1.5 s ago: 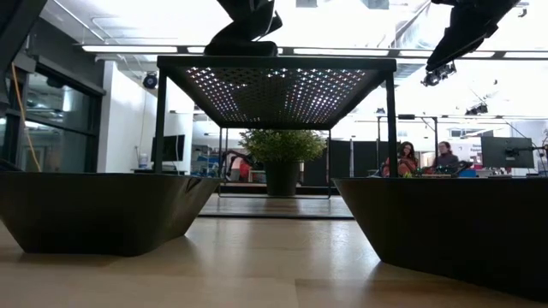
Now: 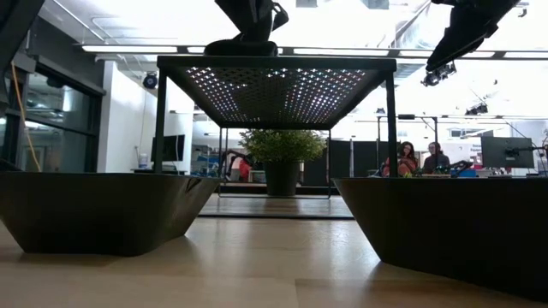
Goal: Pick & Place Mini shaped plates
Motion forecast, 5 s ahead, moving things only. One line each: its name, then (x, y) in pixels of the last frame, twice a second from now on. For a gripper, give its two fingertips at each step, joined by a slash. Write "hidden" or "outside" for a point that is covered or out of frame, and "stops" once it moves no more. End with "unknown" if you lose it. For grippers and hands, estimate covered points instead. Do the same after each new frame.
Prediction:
robot's left gripper: (255, 45)/(255, 45) (255, 44)/(255, 44) (255, 45)/(252, 42) (260, 51)/(256, 48) (265, 37)/(264, 34) outside outside outside (159, 11)/(159, 5) (148, 17)/(147, 11) (143, 13)/(142, 7)
robot's right gripper: (428, 66)/(426, 71) (428, 66)/(426, 71) (428, 66)/(426, 71) (428, 66)/(427, 71) (439, 71)/(438, 78) (457, 111)/(459, 121) (463, 130)/(469, 141) (465, 129)/(474, 142) (461, 153)/(478, 164) (472, 168)/(496, 177) (464, 183)/(491, 190)

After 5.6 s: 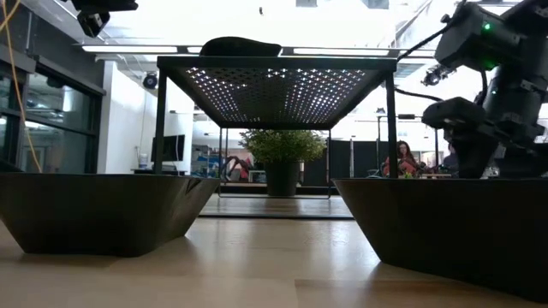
black rounded mini plate: hidden hidden hidden hidden hidden (447, 148) (409, 101) (371, 53) (332, 39) (292, 25) (278, 20)
robot's left gripper: (139, 6)/(137, 0) (139, 7)/(138, 1) (138, 9)/(136, 4) (138, 9)/(136, 4) (138, 9)/(136, 4) (141, 14)/(140, 8) (157, 15)/(157, 9) (185, 13)/(186, 6) (213, 0)/outside (227, 19)/(235, 9) (242, 17)/(252, 11)
robot's right gripper: (463, 199)/(492, 210) (461, 196)/(487, 207) (473, 201)/(482, 205) (476, 202)/(477, 202) (479, 186)/(479, 186) (476, 141)/(476, 141) (436, 71)/(436, 71) (389, 55)/(389, 55) (328, 30)/(328, 30) (302, 20)/(302, 20) (298, 17)/(298, 17)

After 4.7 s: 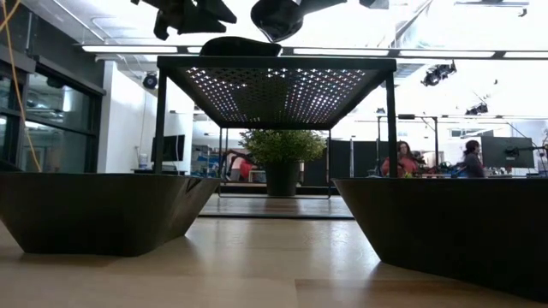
black rounded mini plate: (277, 19) (279, 21) (276, 20) (273, 19) (270, 17) (258, 13) (239, 4) (227, 1) (227, 4) (219, 4) (225, 3)
robot's left gripper: (227, 26)/(237, 17) (249, 19)/(259, 13) (253, 15)/(262, 9) (254, 14)/(258, 12) (257, 12)/(257, 12) (245, 15)/(245, 15) (224, 12)/(224, 12) (220, 17)/(220, 17) (215, 20)/(215, 20) (196, 0)/(196, 0) (208, 21)/(208, 21)
robot's right gripper: (298, 15)/(298, 15) (299, 18)/(299, 18) (296, 17)/(296, 17) (294, 16)/(294, 16) (279, 8)/(287, 14) outside (371, 23)/(380, 29) (387, 61)/(394, 70) (411, 71)/(417, 82) (420, 73)/(425, 84) (427, 77)/(431, 87)

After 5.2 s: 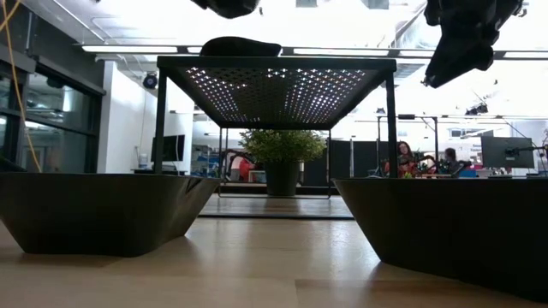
black rounded mini plate: (231, 3) (261, 15) hidden hidden (240, 29) (238, 34) (240, 34) (241, 34) (246, 34) stops
robot's left gripper: (208, 12)/(208, 12) (232, 23)/(232, 23) outside outside (247, 42)/(247, 42) (245, 43)/(245, 43) (252, 40)/(252, 40) (251, 43)/(251, 43) (256, 45)/(256, 45) stops
robot's right gripper: (427, 78)/(432, 88) (430, 77)/(436, 88) (437, 78)/(443, 89) (439, 77)/(444, 88) (439, 75)/(443, 87) (438, 75)/(443, 87) stops

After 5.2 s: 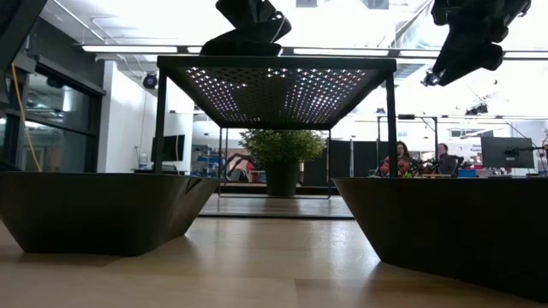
black rounded mini plate: (248, 34) (243, 38) (238, 41) (235, 44) (231, 44) stops
robot's left gripper: (256, 46)/(256, 46) (254, 46)/(254, 46) (254, 53)/(254, 53) (257, 61)/(257, 61) (254, 67)/(248, 64) (270, 49)/(265, 46) (266, 31)/(264, 27) (253, 2)/outside outside outside outside
robot's right gripper: (434, 74)/(439, 86) (434, 74)/(439, 86) (433, 73)/(439, 85) (434, 73)/(439, 85) (434, 73)/(439, 85) (437, 74)/(442, 87) (447, 76)/(451, 89) (480, 88)/(487, 100) (534, 112)/(546, 129) outside outside

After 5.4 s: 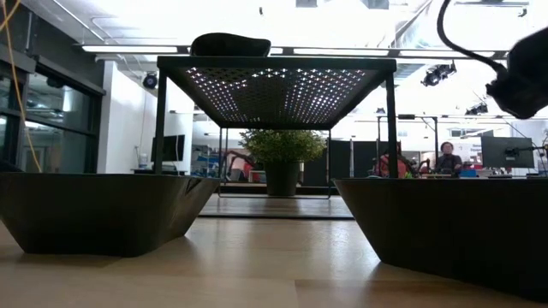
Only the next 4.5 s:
black square mini plate: hidden hidden hidden hidden hidden (479, 17) (424, 41) (365, 44) (307, 47) (277, 47)
robot's right gripper: outside outside outside outside outside (543, 42)/(543, 42) (405, 30)/(405, 30) (314, 38)/(314, 38) (285, 46)/(285, 46) (277, 40)/(277, 40)

